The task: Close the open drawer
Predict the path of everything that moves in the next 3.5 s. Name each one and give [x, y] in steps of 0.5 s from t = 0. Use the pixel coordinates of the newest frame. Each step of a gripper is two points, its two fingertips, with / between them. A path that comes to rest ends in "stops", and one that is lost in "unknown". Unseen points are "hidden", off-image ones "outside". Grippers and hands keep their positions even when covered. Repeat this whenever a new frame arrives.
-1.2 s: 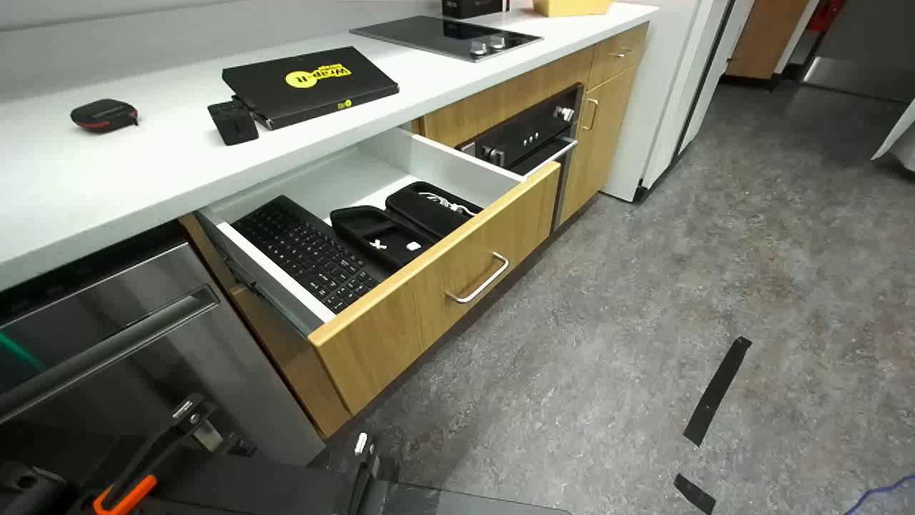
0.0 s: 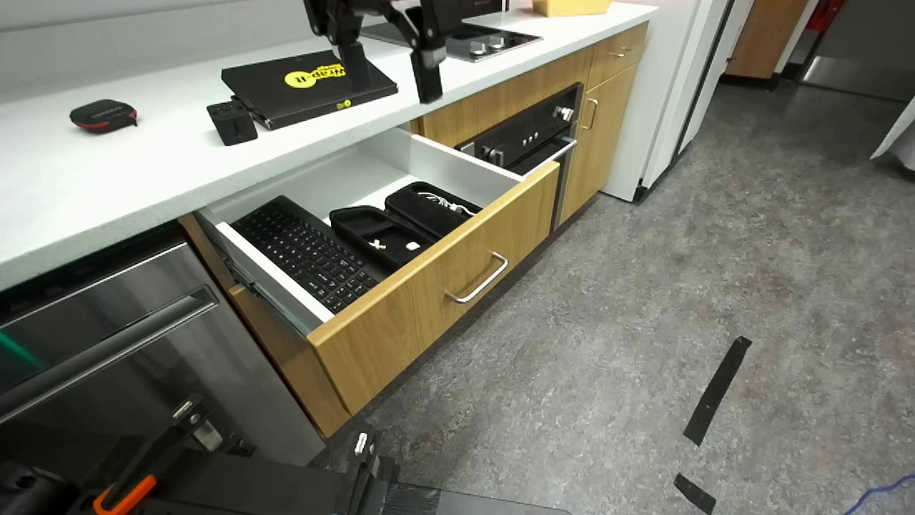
wooden drawer with metal handle: [386, 255] [386, 255] [386, 255] [386, 255] [377, 248] [350, 231] [321, 212] [297, 197]
black robot gripper: [362, 90]/[430, 100] [367, 92]/[434, 102] [447, 149]/[508, 163] [539, 240]/[590, 263] [522, 257]/[555, 285] [473, 242]/[504, 268] [421, 222]/[450, 245] [379, 206]/[407, 227]

